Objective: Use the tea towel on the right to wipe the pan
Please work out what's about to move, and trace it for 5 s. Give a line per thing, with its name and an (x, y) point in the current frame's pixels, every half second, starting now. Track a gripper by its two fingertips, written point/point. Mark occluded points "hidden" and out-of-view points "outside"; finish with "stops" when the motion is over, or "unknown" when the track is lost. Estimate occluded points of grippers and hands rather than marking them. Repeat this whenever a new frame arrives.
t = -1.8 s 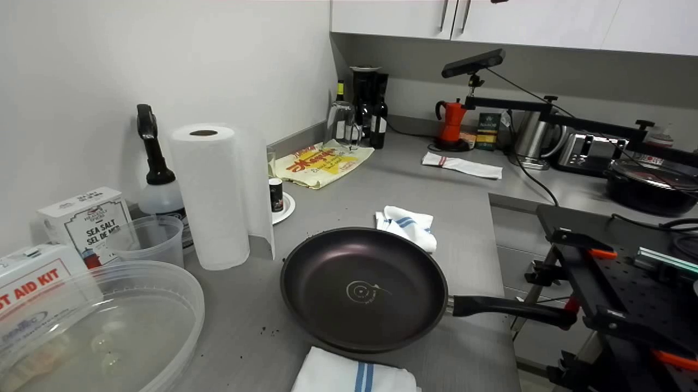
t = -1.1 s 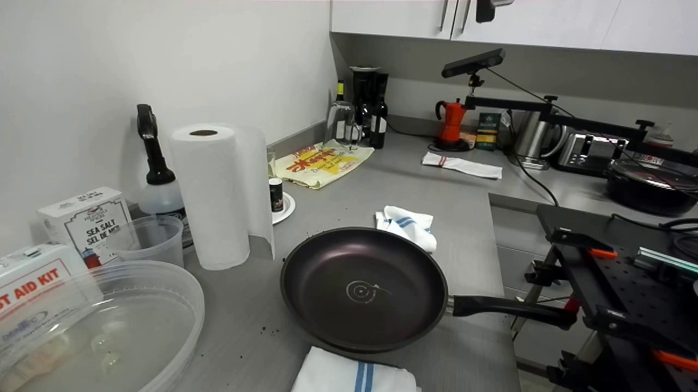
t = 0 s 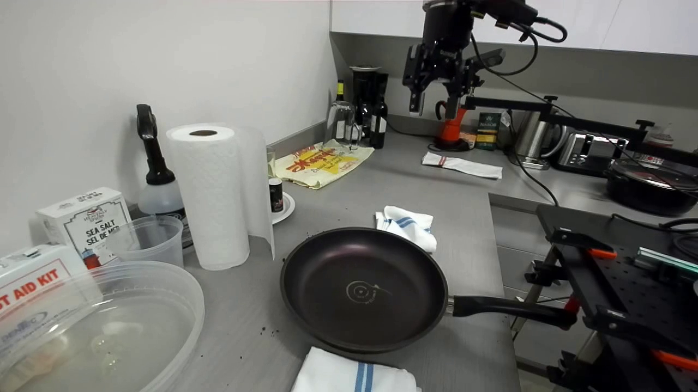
white tea towel with blue stripes: (406, 229) (406, 229) (406, 229) (406, 229) (406, 229) (406, 229) (405, 230) (404, 231) (402, 230) (399, 228) (390, 219)
gripper: (449, 119)/(417, 117) (437, 146)/(404, 147) (438, 169)/(405, 172) (438, 193)/(406, 198) (431, 208)/(400, 214) (427, 218)/(397, 223) (419, 226)/(396, 231) (408, 228)/(401, 230) (406, 228)/(402, 229) (402, 231)/(398, 231) (394, 225)/(390, 226)

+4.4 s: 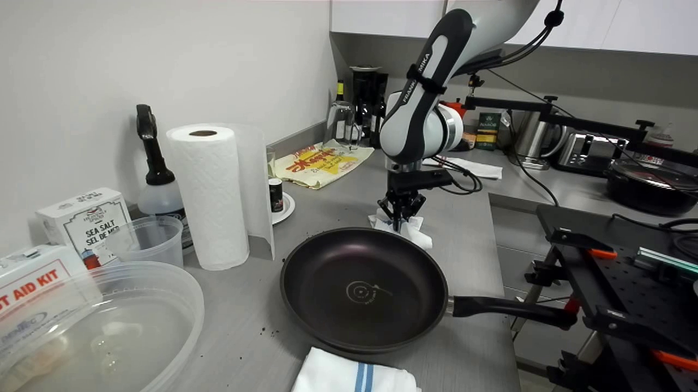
white tea towel with blue stripes: (400, 230) (392, 220) (384, 209) (374, 188) (364, 201) (361, 211) (367, 217) (362, 223) (359, 227) (359, 233) (364, 240)
gripper: (404, 230)/(399, 231) (395, 229)/(391, 230) (389, 206)/(385, 206) (378, 181)/(373, 182) (363, 188)/(358, 189) (365, 204)/(360, 206) (375, 207)/(371, 210) (361, 211)/(358, 213) (361, 215)/(357, 217) (359, 221)/(356, 224) (365, 231)/(361, 234)

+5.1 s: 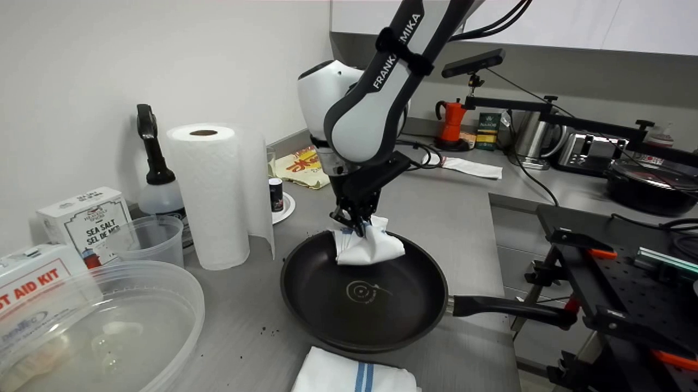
white tea towel with blue stripes: (366, 242) (373, 235) (371, 236) (373, 239) (374, 240) (373, 241) (374, 246) (378, 254) (381, 257) (366, 274) (351, 290)
gripper: (367, 231)/(364, 234) (374, 223)/(370, 226) (373, 224)/(369, 227) (372, 229)/(368, 232) (377, 230)/(373, 233) (377, 231)/(373, 234) (377, 238)/(373, 241) (383, 247)/(379, 250) (385, 251)/(381, 254) (375, 262)/(371, 265) (350, 293)/(344, 296)

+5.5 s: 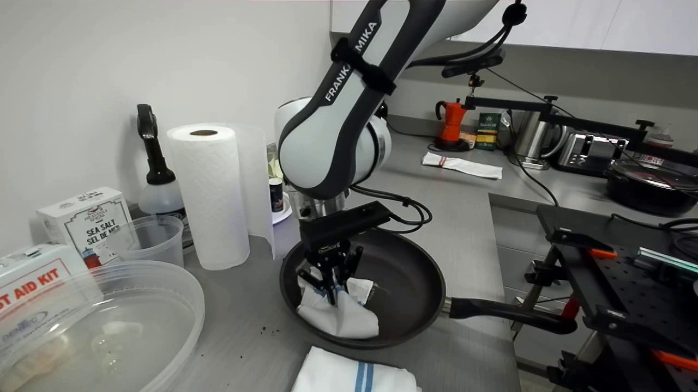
white tea towel with blue stripes: (337, 306) (329, 300) (325, 276) (336, 229) (358, 184) (375, 190) (387, 212) (392, 222) stops
gripper: (344, 300)/(338, 303) (340, 299)/(333, 301) (331, 287)/(324, 288) (346, 227)/(341, 228) (365, 175)/(360, 176) (384, 186)/(379, 186) (393, 208)/(389, 208) (398, 217)/(393, 218) (402, 218)/(388, 220) (411, 215)/(381, 221) (396, 196)/(363, 200)

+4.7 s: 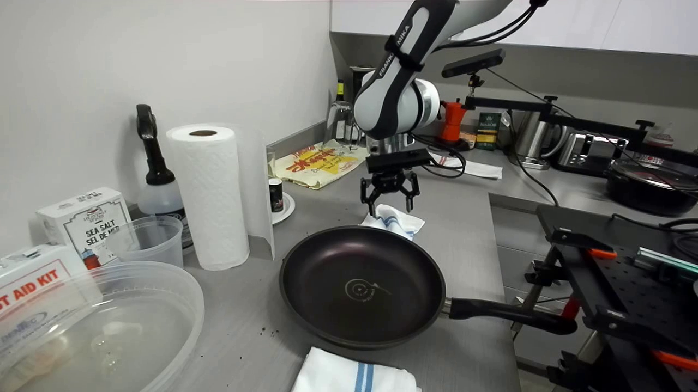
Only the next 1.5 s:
gripper: (409, 211)/(377, 217) (389, 186)/(356, 190) (389, 166)/(356, 172) (410, 169)/(384, 183)

